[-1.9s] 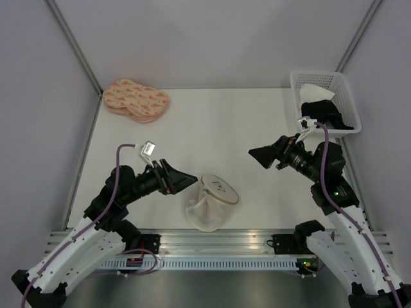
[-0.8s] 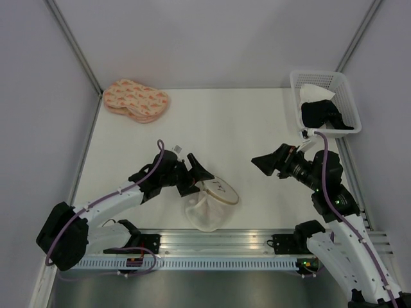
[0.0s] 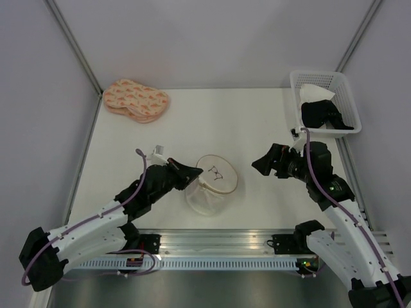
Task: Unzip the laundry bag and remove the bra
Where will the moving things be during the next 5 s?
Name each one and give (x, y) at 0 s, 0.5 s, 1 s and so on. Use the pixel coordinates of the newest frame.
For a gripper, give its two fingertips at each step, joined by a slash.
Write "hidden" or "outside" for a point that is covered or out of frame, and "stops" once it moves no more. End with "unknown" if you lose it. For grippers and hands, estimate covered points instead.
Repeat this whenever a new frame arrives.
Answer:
white mesh laundry bag: (211, 185) (207, 178) (209, 178) (210, 178) (211, 179) (211, 179) (211, 178) (206, 179) (203, 181) stops
robot's left gripper: (201, 170)/(201, 170) (201, 162)/(201, 162) (205, 163)/(205, 163) (204, 165)/(204, 165) (206, 166)/(206, 166) (206, 167)/(206, 167) (207, 167)/(207, 167) (200, 168)/(200, 168) (189, 178)/(189, 178) (197, 175)/(197, 175) (200, 174)/(200, 174)
robot's right gripper: (253, 163)/(270, 164) (243, 169)/(261, 167) (215, 178)/(233, 175) (208, 174)/(228, 176) (210, 179)/(228, 182) (215, 182)/(231, 185) (217, 186)/(217, 186) (223, 186)/(223, 186) (214, 194)/(227, 192) (200, 198)/(211, 196) (202, 195)/(211, 193)

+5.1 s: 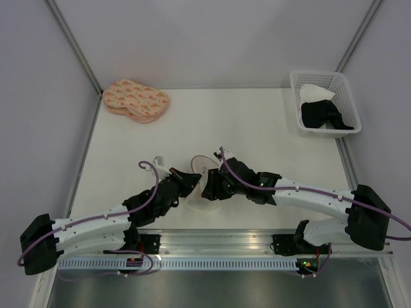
white mesh laundry bag: (204, 184) (204, 184) (205, 182) (207, 181) (214, 174) (227, 169) (234, 167) (234, 166) (230, 166) (220, 164) (223, 165)
robot's left gripper: (200, 175)/(200, 175) (201, 175)/(201, 175) (198, 174)/(198, 174) (192, 176)/(192, 176) (196, 165)/(196, 165) (222, 144)/(227, 142) (203, 163)/(215, 155) (218, 173)/(229, 168) (227, 169)/(227, 169) (214, 165)/(214, 165) (214, 168)/(214, 168)
robot's right gripper: (202, 194)/(210, 193) (205, 193)/(206, 193) (213, 191)/(213, 191) (234, 189)/(234, 189) (237, 185)/(237, 185) (237, 188)/(237, 188) (231, 190)/(231, 190) (230, 186)/(230, 186) (230, 187)/(230, 187) (240, 184)/(240, 184) (252, 178)/(252, 178)

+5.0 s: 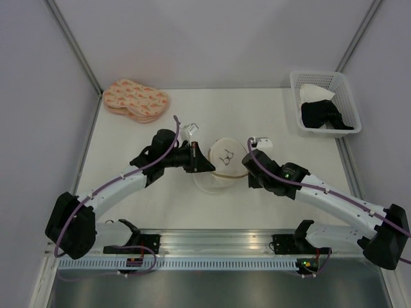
white mesh laundry bag: (222, 165) (233, 161) (230, 161) (229, 162) (228, 165) (226, 164) (237, 162) (242, 163) (241, 164) (238, 166) (231, 162)
robot's left gripper: (214, 168)/(214, 168) (222, 151)/(228, 150) (210, 168)/(222, 164) (215, 176)/(225, 170) (220, 172)/(220, 172) (217, 168)/(217, 168) (226, 147)/(232, 146) (207, 165)/(222, 160) (221, 172)/(231, 169) (226, 169)/(226, 169) (218, 163)/(218, 163)
robot's right gripper: (252, 178)/(252, 178) (250, 178)/(250, 178) (235, 183)/(235, 183) (225, 185)/(225, 185) (231, 186)/(231, 186) (247, 184)/(247, 184) (248, 178)/(248, 178) (234, 185)/(234, 185) (230, 184)/(230, 184) (232, 185)/(232, 185) (244, 187)/(244, 187)

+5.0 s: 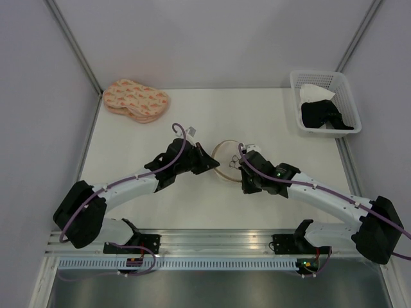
white mesh laundry bag: (231, 162) (228, 162) (231, 166) (230, 167) (231, 167) (232, 167) (232, 167) (231, 169) (231, 175) (233, 176) (233, 178)
robot's left gripper: (218, 163)/(218, 163) (211, 173)/(220, 169) (200, 171)/(212, 166) (209, 150)/(222, 147) (206, 158)/(209, 157) (202, 159)/(215, 158) (213, 163)/(216, 163) (212, 168)/(212, 168) (214, 174)/(214, 174) stops
robot's right gripper: (244, 187)/(244, 187) (250, 180)/(256, 180) (247, 175)/(267, 174) (236, 169)/(255, 168) (235, 169)/(254, 167) (234, 168)/(253, 167) (235, 168)/(253, 166) (222, 169)/(237, 167) (215, 173)/(229, 171) (217, 170)/(228, 169) (228, 170)/(236, 169)

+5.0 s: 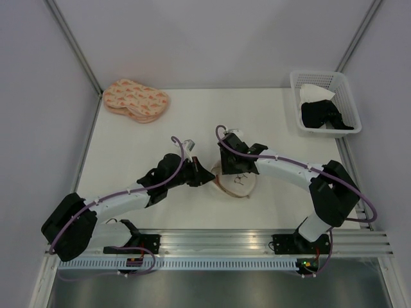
white mesh laundry bag: (233, 178) (230, 179) (230, 181) (232, 183) (231, 181) (240, 194) (240, 196) (240, 197) (238, 196) (235, 216) (222, 230)
pink bra with black straps: (225, 179) (222, 180) (222, 183) (223, 184) (223, 182) (220, 182) (218, 183) (217, 186) (214, 187) (213, 197) (208, 197)
robot's left gripper: (214, 176)/(214, 176) (210, 179)/(210, 179) (209, 184)/(209, 184) (209, 184)/(209, 184) (207, 181)/(207, 181) (204, 180)/(204, 180) (203, 183)/(203, 183) (202, 185)/(202, 185) stops
robot's right gripper: (225, 170)/(234, 169) (232, 170)/(248, 169) (215, 176)/(232, 173) (226, 175)/(227, 175) (255, 169)/(256, 169) (254, 173)/(274, 174) (217, 182)/(232, 178) (210, 189)/(223, 185) (213, 183)/(213, 183) (211, 195)/(211, 195) (205, 210)/(205, 210)

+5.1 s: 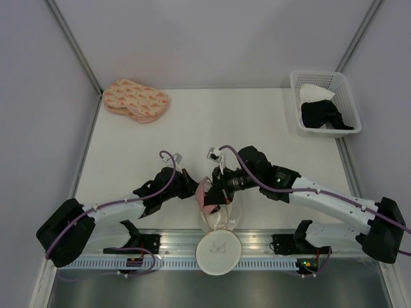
white mesh laundry bag: (219, 232) (222, 228) (222, 228) (222, 229) (222, 229) (222, 230) (221, 225) (217, 212) (216, 206) (216, 199) (215, 195)
pink bra with black straps: (207, 196) (220, 170) (256, 110) (295, 97) (317, 90) (322, 90) (313, 97) stops
robot's left gripper: (202, 187)/(202, 187) (202, 187)/(202, 187) (202, 186)/(202, 186) (201, 186)/(201, 186) (200, 189)/(200, 189) (200, 190)/(200, 190) (201, 186)/(201, 186) (193, 172)/(193, 172) (178, 163)/(178, 163) (185, 173)/(187, 159) (182, 179)/(186, 165)
robot's right gripper: (203, 202)/(203, 202) (228, 140)/(228, 140) (271, 86)/(271, 86) (317, 69)/(317, 69) (348, 65)/(348, 65) (322, 77)/(331, 84) (305, 85)/(323, 96) (257, 117)/(279, 121) (241, 173)/(263, 173) (238, 198)/(257, 199) (242, 213)/(252, 214)

